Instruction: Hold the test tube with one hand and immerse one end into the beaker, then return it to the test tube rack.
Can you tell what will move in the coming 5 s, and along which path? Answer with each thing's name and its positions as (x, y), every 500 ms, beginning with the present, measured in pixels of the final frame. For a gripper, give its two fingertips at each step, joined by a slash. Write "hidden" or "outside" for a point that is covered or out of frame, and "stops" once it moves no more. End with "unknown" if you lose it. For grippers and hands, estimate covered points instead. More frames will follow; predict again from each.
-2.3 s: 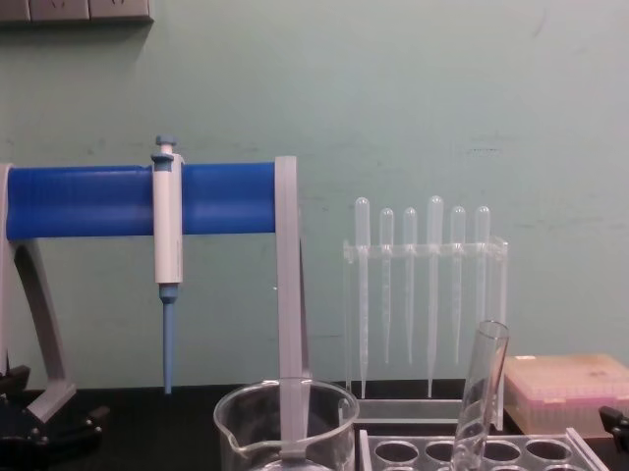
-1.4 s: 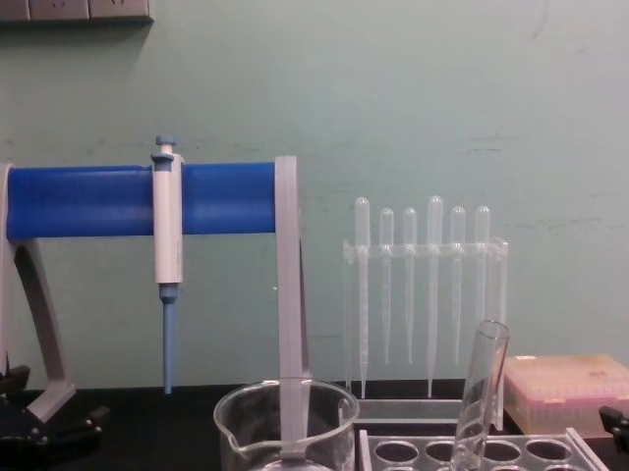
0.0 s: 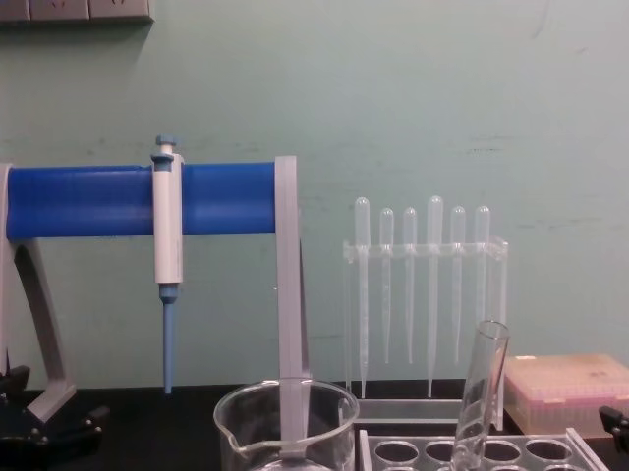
glass test tube: (473, 434) (473, 434) (473, 434) (473, 434) (473, 434) (473, 434) (473, 432) (476, 415) (482, 365) (482, 297) (479, 270)
robot's right gripper: (610, 419)/outside (587, 367)/outside (561, 416)/(619, 357) (519, 457)/(562, 389) (450, 434)/(494, 368) (444, 430)/(486, 370) (454, 413)/(478, 381) (466, 404)/(476, 389) (479, 325)/(488, 313) (479, 248)/(485, 241) (474, 217)/(478, 211)

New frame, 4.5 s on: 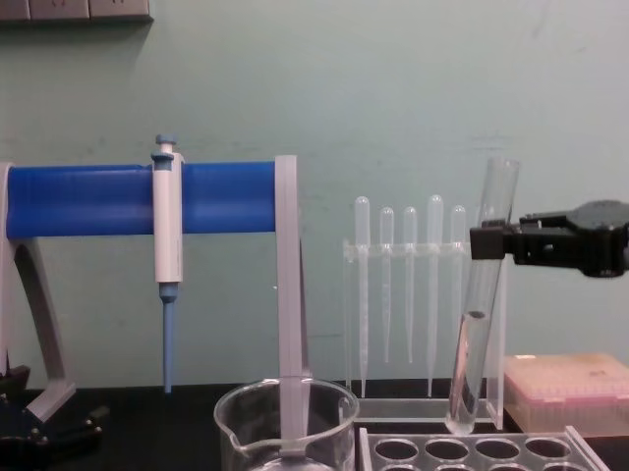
glass test tube: (482, 297) (479, 270) (476, 258) stops
robot's right gripper: (479, 248)/(485, 241) (474, 217)/(478, 211) (470, 201)/(474, 196) stops

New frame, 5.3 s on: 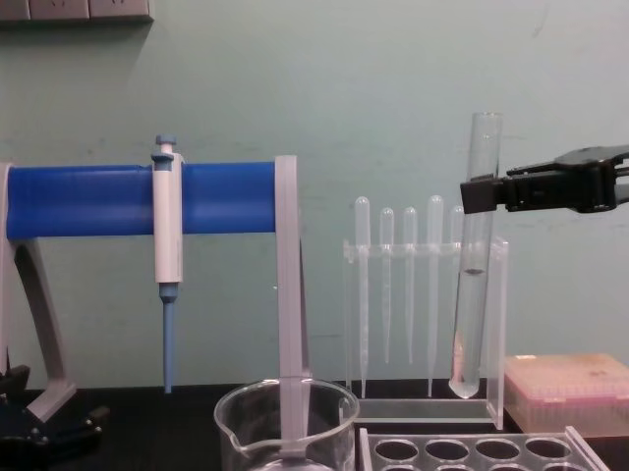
glass test tube: (476, 256) (476, 256) (476, 256) (476, 256) (476, 256) (476, 256) (399, 214) (320, 236) (306, 342) (301, 377) (298, 394)
robot's right gripper: (471, 201)/(475, 196) (471, 201)/(475, 196) (471, 201)/(475, 196) (471, 201)/(475, 196) (471, 201)/(475, 196) (471, 201)/(475, 196) (395, 156)/(399, 153) (312, 179)/(317, 177) (297, 300)/(302, 293) (288, 368)/(294, 358) (286, 378)/(291, 367)

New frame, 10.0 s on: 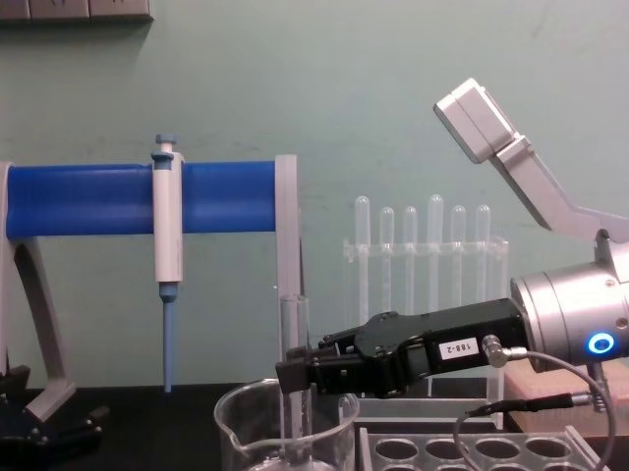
glass test tube: (296, 408) (296, 408) (296, 408) (296, 408) (296, 408) (296, 408) (293, 399) (345, 345) (409, 282) (465, 244) (480, 305)
robot's right gripper: (287, 377)/(292, 367) (287, 377)/(292, 367) (287, 377)/(292, 367) (287, 377)/(292, 367) (287, 377)/(292, 367) (287, 377)/(292, 367) (287, 377)/(292, 366) (295, 228)/(299, 220) (381, 102)/(383, 97) (468, 192)/(470, 185) (477, 251)/(480, 242)

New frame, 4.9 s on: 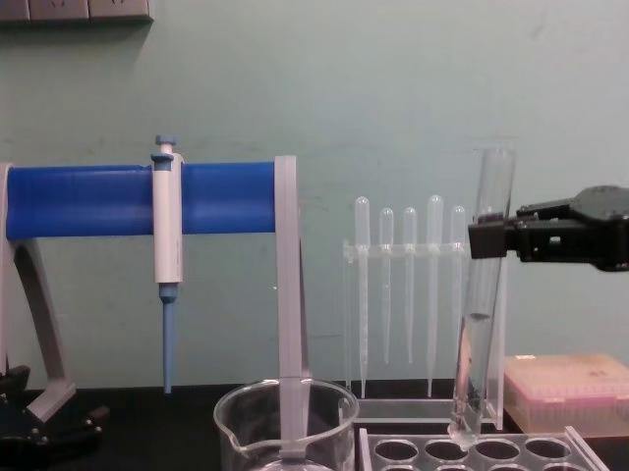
glass test tube: (482, 299) (473, 326) (470, 350) (467, 375) (467, 392) (468, 405) (471, 414) (469, 423) (462, 433) stops
robot's right gripper: (479, 244)/(482, 236) (469, 274)/(473, 265) (464, 307)/(469, 298) (458, 340)/(462, 330) (457, 364)/(462, 352) (458, 372)/(463, 361) (456, 373)/(462, 358) (447, 357)/(464, 322) (485, 213)/(521, 189) (581, 243)/outside outside

